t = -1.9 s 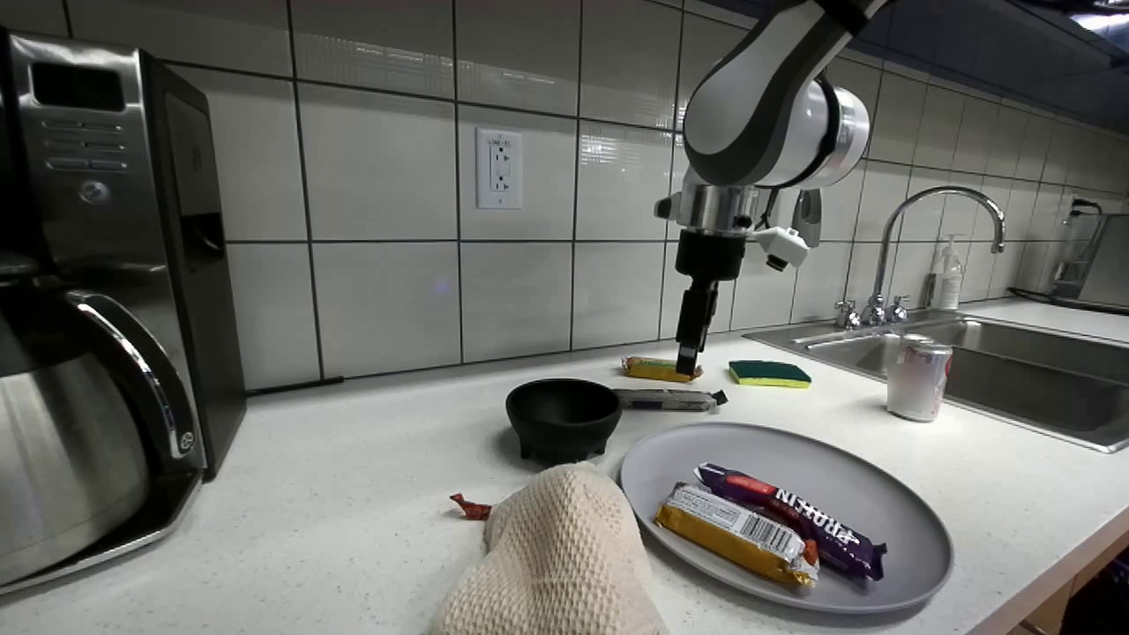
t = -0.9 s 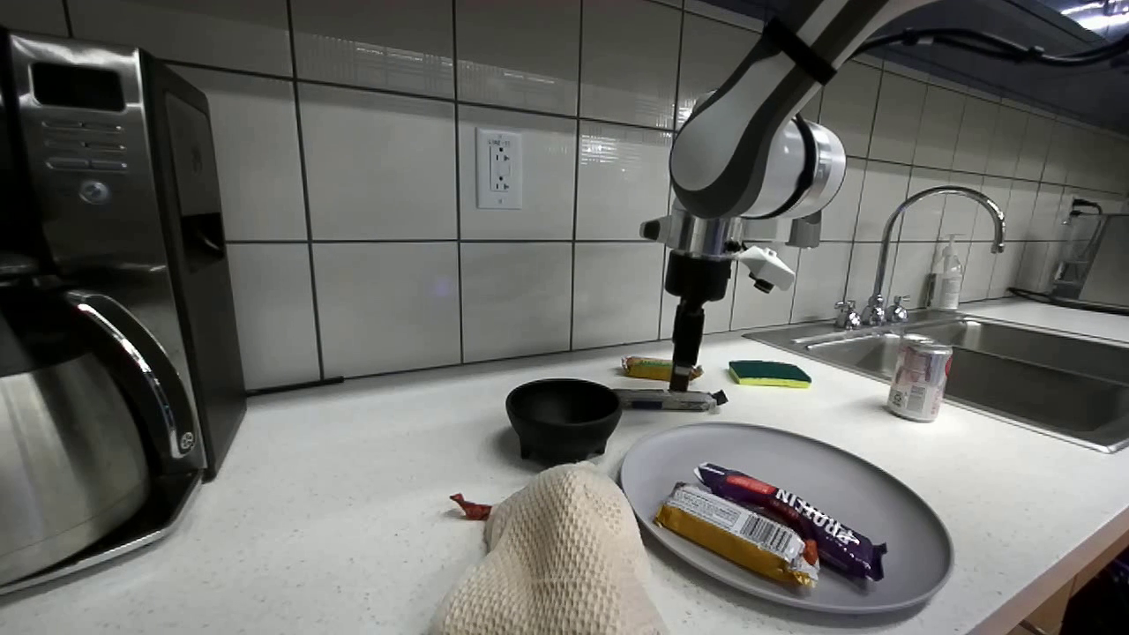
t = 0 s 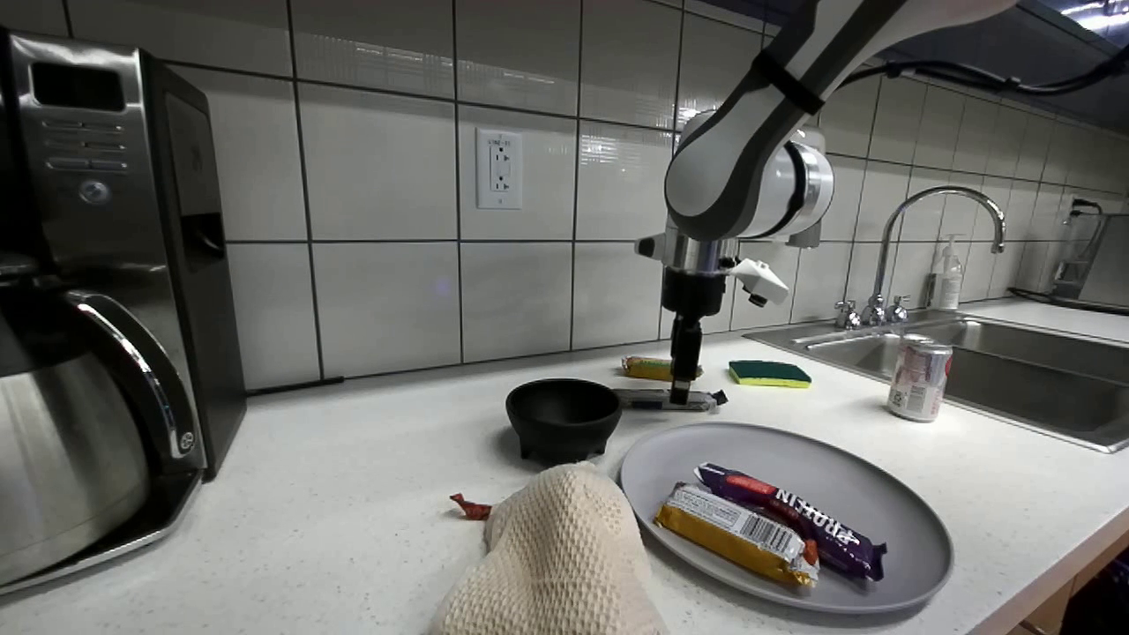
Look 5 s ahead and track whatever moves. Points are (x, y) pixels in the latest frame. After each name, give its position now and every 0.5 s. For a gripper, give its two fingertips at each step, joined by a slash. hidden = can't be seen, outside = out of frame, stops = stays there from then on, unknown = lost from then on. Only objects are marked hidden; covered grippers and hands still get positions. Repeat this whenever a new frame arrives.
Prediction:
gray wrapped snack bar: (669, 400) (669, 398) (667, 394) (668, 387) (675, 380) (688, 379) (692, 392) (714, 417) (746, 446) (766, 463) (766, 480)
gripper: (675, 377)/(680, 404) (674, 388)/(677, 406) (673, 393)/(675, 403) (670, 385)/(672, 394) (682, 377)/(685, 387) (701, 374)/(703, 384) (701, 388)/(699, 398) (717, 410)/(710, 421) (755, 441)/(745, 455) (776, 460)/(767, 475) (773, 423)/(752, 456)

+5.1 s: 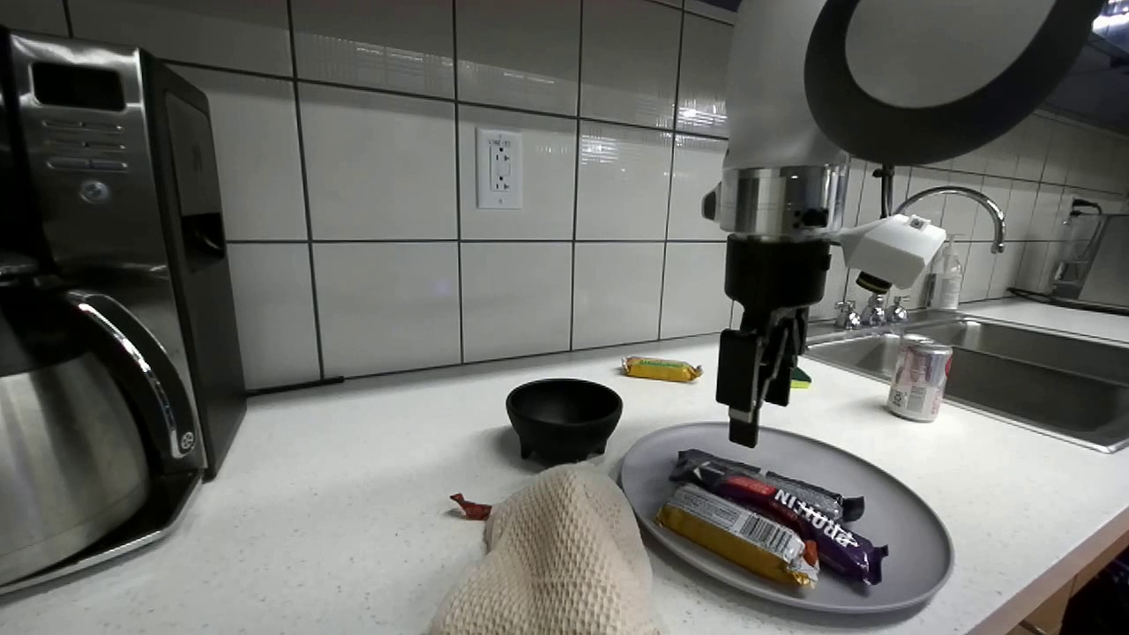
gripper: (771, 404)/(746, 442) (765, 366)/(740, 404) (768, 340)/(752, 371) (752, 336)/(740, 363) (737, 335)/(725, 358) (715, 340)/(706, 362) (694, 343)/(685, 365) (680, 348)/(671, 369) (674, 351)/(666, 372) (672, 355)/(664, 375) (668, 363)/(664, 373)

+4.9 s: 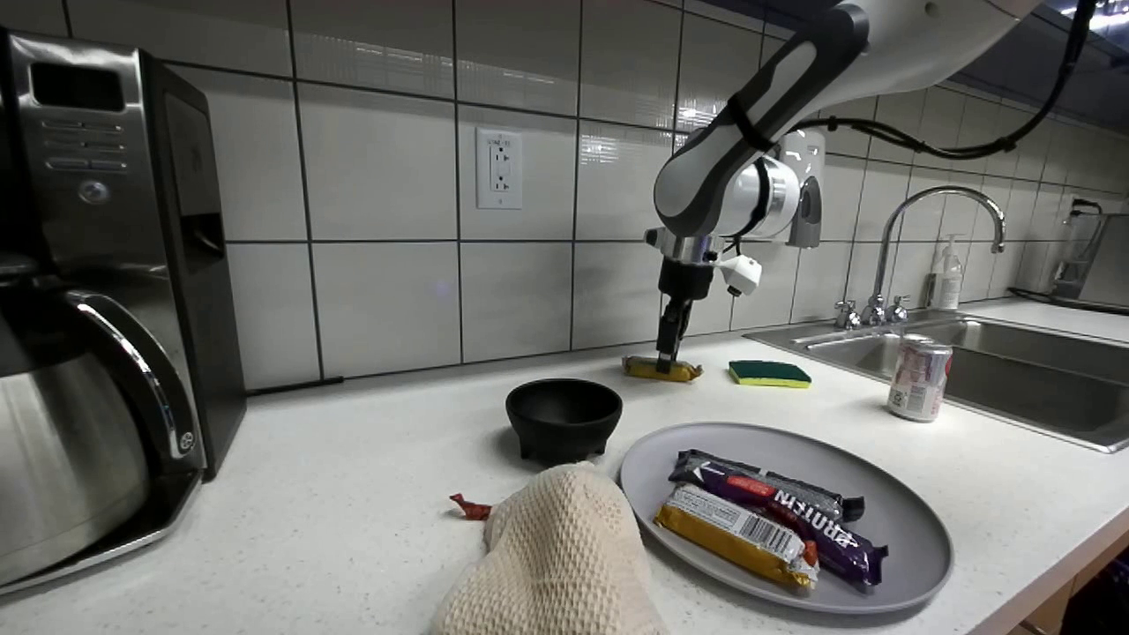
yellow snack bar with green lettering: (661, 369) (661, 367) (664, 357) (667, 342) (679, 342) (696, 352) (710, 367) (728, 381) (758, 397) (787, 414) (804, 429)
gripper: (668, 362)/(664, 373) (668, 363)/(665, 372) (668, 348)/(665, 357) (673, 338)/(670, 347) (686, 336)/(684, 344) (705, 346)/(704, 355) (716, 359)/(714, 370) (734, 375)/(731, 387) (764, 384)/(758, 397) (798, 400)/(792, 415) (811, 418)/(805, 435)

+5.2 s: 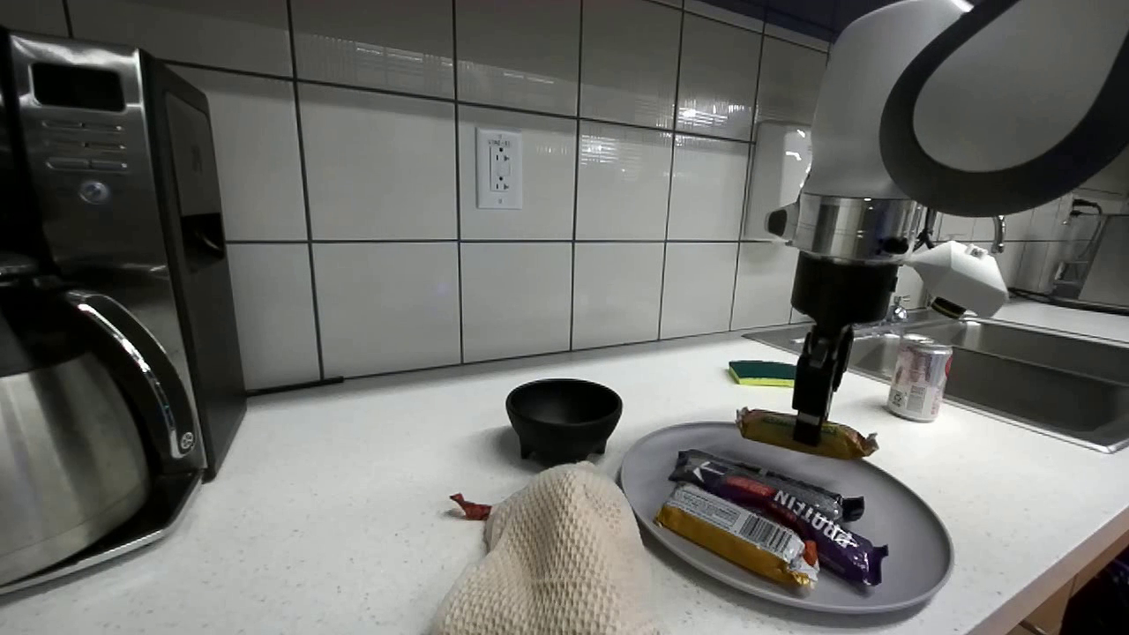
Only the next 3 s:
yellow snack bar with green lettering: (806, 434) (801, 445) (800, 453) (800, 460) stops
gripper: (812, 423)/(806, 441) (807, 432)/(802, 452) (801, 396)/(790, 436) (817, 357)/(794, 391) (849, 333)/(813, 360) (865, 327)/(820, 347) (869, 328)/(821, 347)

